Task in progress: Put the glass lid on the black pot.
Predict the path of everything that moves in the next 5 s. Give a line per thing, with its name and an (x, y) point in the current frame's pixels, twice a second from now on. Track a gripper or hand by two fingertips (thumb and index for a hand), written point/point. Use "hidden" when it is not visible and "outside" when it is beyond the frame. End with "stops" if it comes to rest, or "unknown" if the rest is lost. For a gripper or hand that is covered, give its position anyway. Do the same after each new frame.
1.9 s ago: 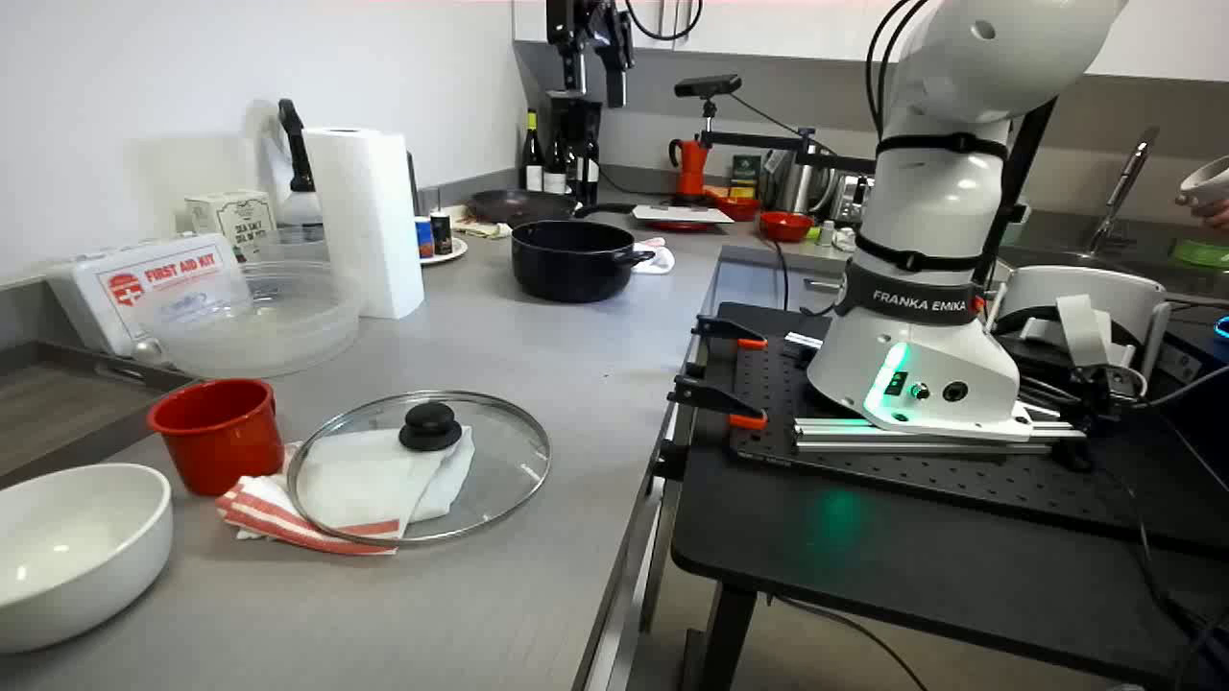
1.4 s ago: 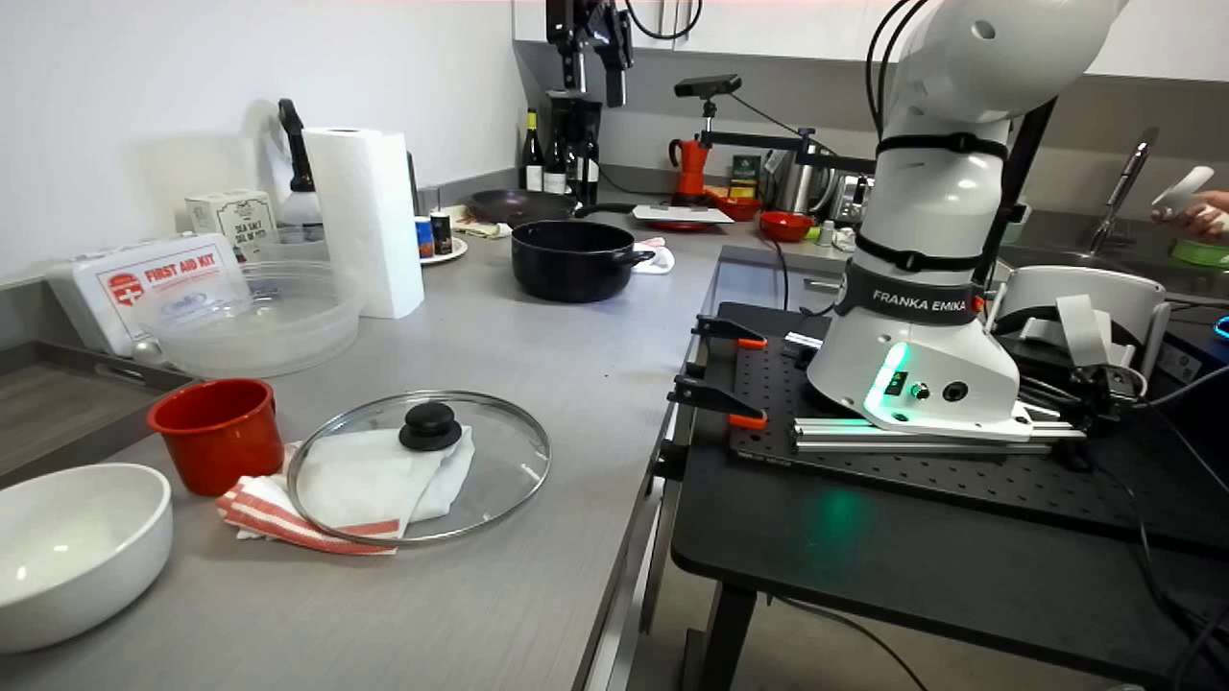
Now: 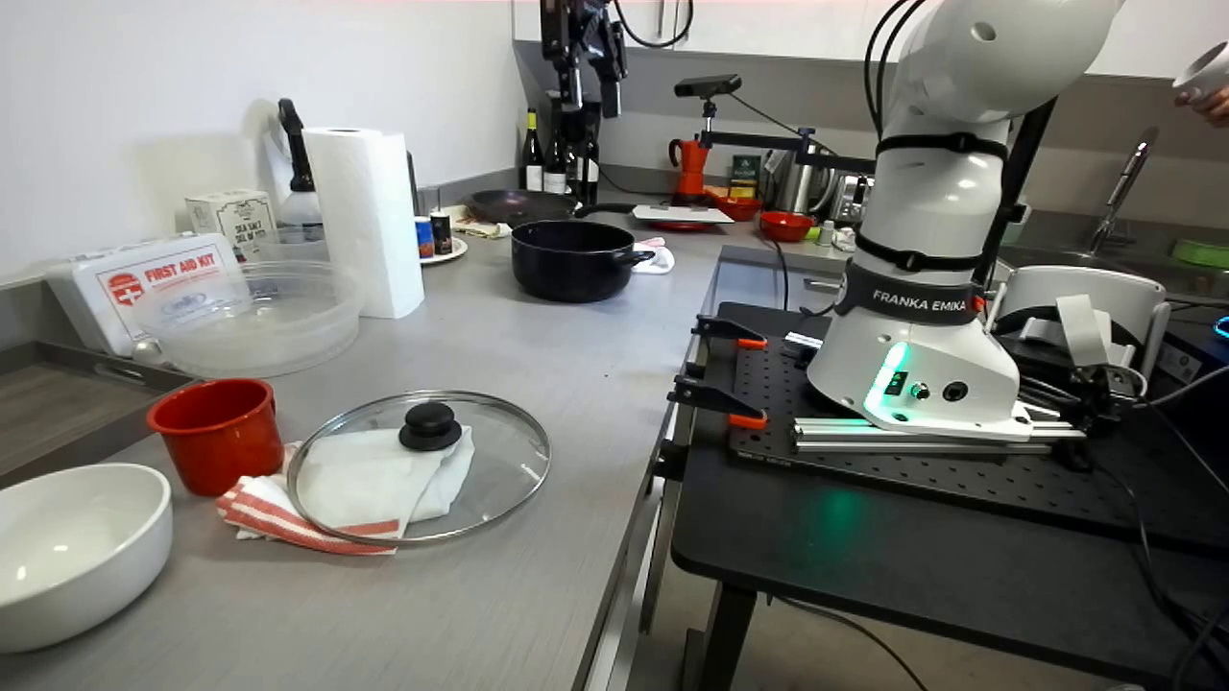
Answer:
white VR controller: (1204, 73) (1214, 98) (1225, 123) hidden hidden hidden hidden hidden hidden hidden hidden
human hand: (1202, 100)/(1177, 96) (1214, 115)/(1191, 123) outside outside outside outside outside outside outside outside outside
gripper: (609, 118)/(574, 113) (577, 163)/(548, 173) (536, 202)/(519, 225) (505, 247)/(500, 280) (480, 298)/(487, 335) (463, 344)/(487, 380) (457, 372)/(492, 404) (438, 386)/(477, 414) (438, 402)/(476, 425) (450, 415)/(464, 423) (446, 417)/(465, 427)

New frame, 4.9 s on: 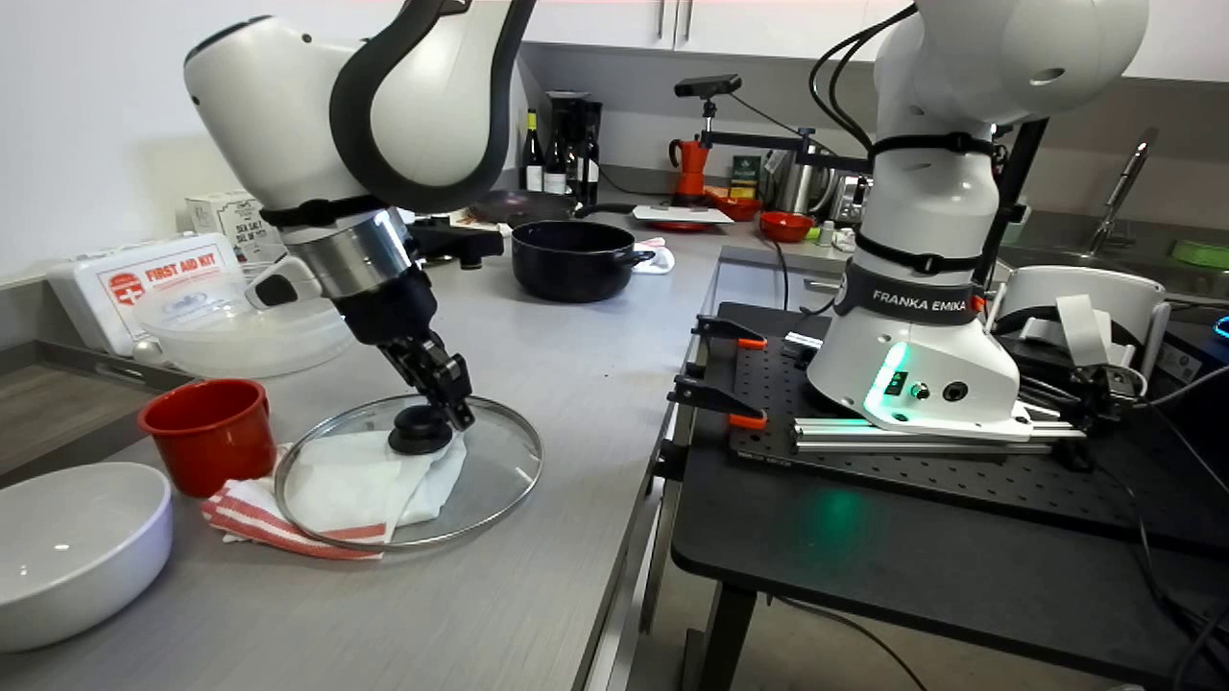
glass lid with black knob: (407, 472) (404, 475) (402, 478) (399, 478) (396, 478) (399, 431) (386, 340) (422, 261) (461, 208) (505, 194) (549, 180)
white VR controller: hidden hidden hidden hidden hidden hidden hidden hidden (1148, 103) (1127, 121) (1106, 138)
human hand: outside outside outside outside outside outside outside outside (1148, 105)/(1115, 121) (1128, 118)/(1100, 135) (1108, 131)/(1085, 150)
gripper: (449, 417)/(464, 426) (423, 416)/(465, 439) (406, 422)/(449, 445) (408, 426)/(434, 441) (405, 423)/(432, 438) (409, 373)/(440, 390) (403, 288)/(422, 309) (426, 203)/(429, 220) (483, 173)/(476, 186) (531, 165)/(517, 172) (566, 161)/(547, 163)

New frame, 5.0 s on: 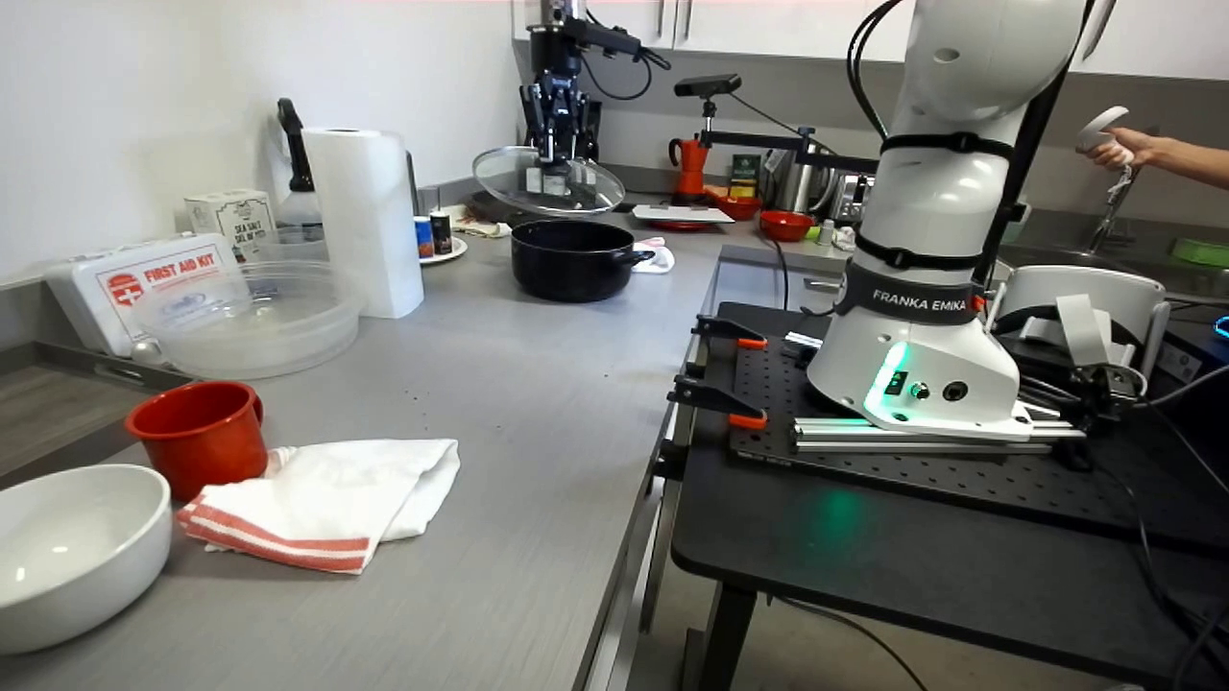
glass lid with black knob: (549, 180) (564, 180) (565, 186) (565, 191) (565, 197) (565, 207) (565, 216) (569, 225) stops
white VR controller: (1106, 138) (1101, 147) (1096, 158) (1091, 169) (1087, 179) (1088, 185) (1089, 190) stops
human hand: (1108, 131)/(1085, 150) (1104, 141)/(1081, 160) (1098, 152)/(1079, 171) (1091, 163)/(1076, 181) (1085, 173)/(1074, 191) (1085, 179)/(1077, 196) (1085, 185)/(1080, 202) stops
gripper: (566, 161)/(547, 163) (582, 163)/(561, 161) (583, 171)/(561, 165) (583, 181)/(560, 174) (586, 187)/(563, 180) (584, 193)/(561, 187) (584, 202)/(561, 197) (588, 208)/(564, 205) stops

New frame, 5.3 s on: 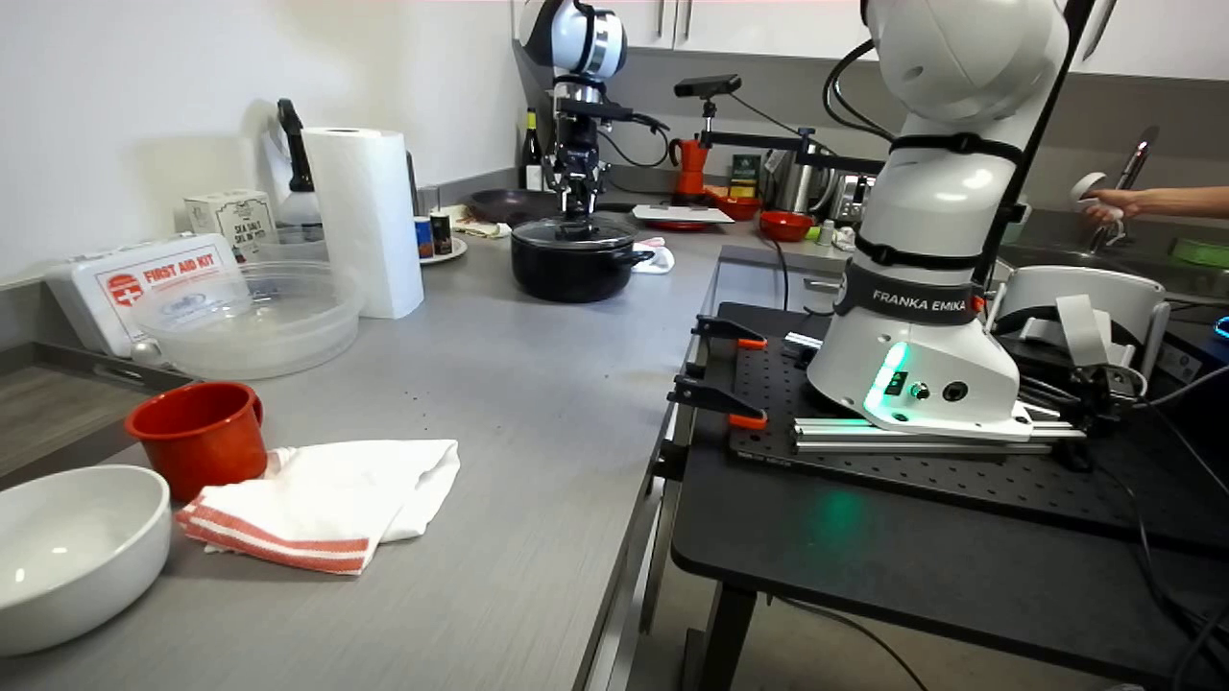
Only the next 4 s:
gripper: (590, 216)/(567, 215) (589, 214)/(566, 213) (587, 213)/(563, 211) (586, 213)/(563, 212) (584, 213)/(562, 213) (578, 214)/(555, 213) (574, 215)/(551, 213) (576, 212)/(538, 209) (576, 211)/(535, 207)

